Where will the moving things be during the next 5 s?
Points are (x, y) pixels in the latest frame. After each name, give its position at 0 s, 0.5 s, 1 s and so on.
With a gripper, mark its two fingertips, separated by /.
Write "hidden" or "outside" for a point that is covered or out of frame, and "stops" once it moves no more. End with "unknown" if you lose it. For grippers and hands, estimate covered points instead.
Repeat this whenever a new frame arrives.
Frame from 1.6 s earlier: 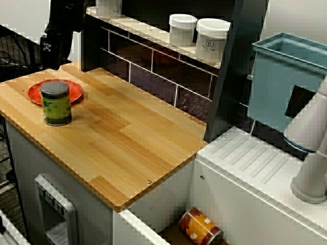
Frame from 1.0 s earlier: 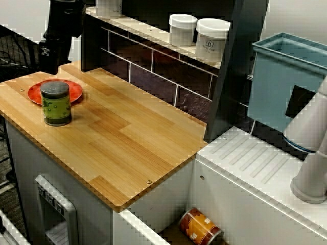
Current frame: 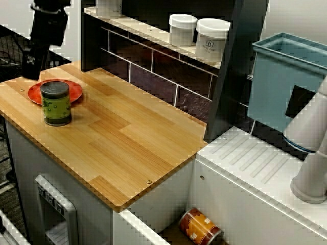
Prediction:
green can: (56, 104) (56, 104) (64, 105) (82, 108) (101, 111) (110, 119) (120, 126) (127, 132) stops
black robot gripper: (31, 79)/(40, 69) (25, 89)/(35, 77) (31, 96)/(43, 83) (57, 100)/(68, 87) (82, 105)/(92, 91) (91, 112)/(102, 97) (99, 119)/(112, 104) (103, 122)/(116, 107) (87, 111)/(100, 100) (90, 97)/(101, 85) (123, 76)/(134, 62)

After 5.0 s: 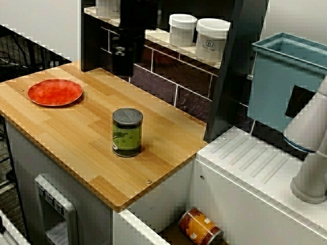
green can: (127, 132) (127, 132) (127, 132) (121, 130) (114, 129) (102, 124) (85, 116) (81, 115) (78, 113) stops
black robot gripper: (123, 76)/(134, 62) (138, 99)/(150, 84) (154, 122)/(167, 105) (140, 130)/(153, 113) (126, 137)/(140, 120) (107, 133)/(124, 118) (86, 121)/(106, 110) (89, 111)/(109, 100) (92, 101)/(111, 91) (72, 78)/(85, 68) (48, 76)/(55, 65)

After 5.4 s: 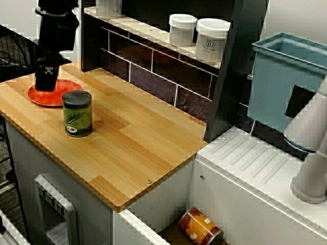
green can: (78, 113) (78, 113) (78, 113) (78, 113) (79, 113) (84, 114) (88, 114) (94, 115) stops
black robot gripper: (45, 91)/(46, 78) (42, 101)/(40, 87) (35, 105)/(34, 90) (37, 107)/(35, 92) (46, 109)/(43, 93) (59, 112)/(56, 95) (73, 115)/(69, 96) (78, 113)/(76, 96) (66, 104)/(66, 89) (53, 97)/(50, 83) (58, 99)/(52, 84)

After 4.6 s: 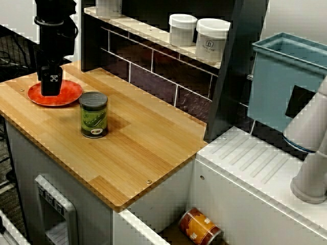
green can: (94, 115) (95, 115) (96, 115) (103, 116) (109, 117) (109, 117) (112, 119) (113, 119) stops
black robot gripper: (51, 95)/(47, 82) (60, 99)/(53, 85) (68, 103)/(58, 88) (78, 106)/(67, 90) (84, 107)/(75, 91) (82, 109)/(86, 93) (85, 111)/(100, 96) (85, 106)/(103, 92) (85, 108)/(103, 94) (85, 112)/(103, 97) (91, 117)/(110, 101)

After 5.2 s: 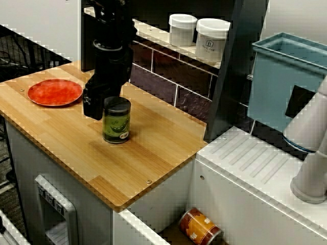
green can: (117, 120) (130, 129) (138, 136) (138, 136) (138, 136) (138, 136) (138, 136) (138, 136) (138, 136) (122, 128) (105, 118)
black robot gripper: (93, 118)/(112, 102) (108, 125)/(127, 108) (114, 133)/(135, 114) (102, 120)/(122, 106) (105, 109)/(127, 97) (123, 107)/(144, 95) (146, 118)/(166, 105) (157, 134)/(174, 118) (148, 148)/(165, 131) (129, 137)/(145, 120) (110, 124)/(125, 108)

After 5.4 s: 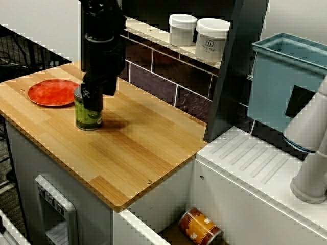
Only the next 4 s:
green can: (88, 108) (80, 103) stops
black robot gripper: (93, 110)/(108, 95) (88, 103)/(101, 88) (97, 95)/(106, 81) (82, 82)/(85, 70) (60, 69)/(54, 59) (54, 70)/(41, 60) (55, 78)/(42, 66) (57, 86)/(46, 73) (64, 91)/(54, 78)

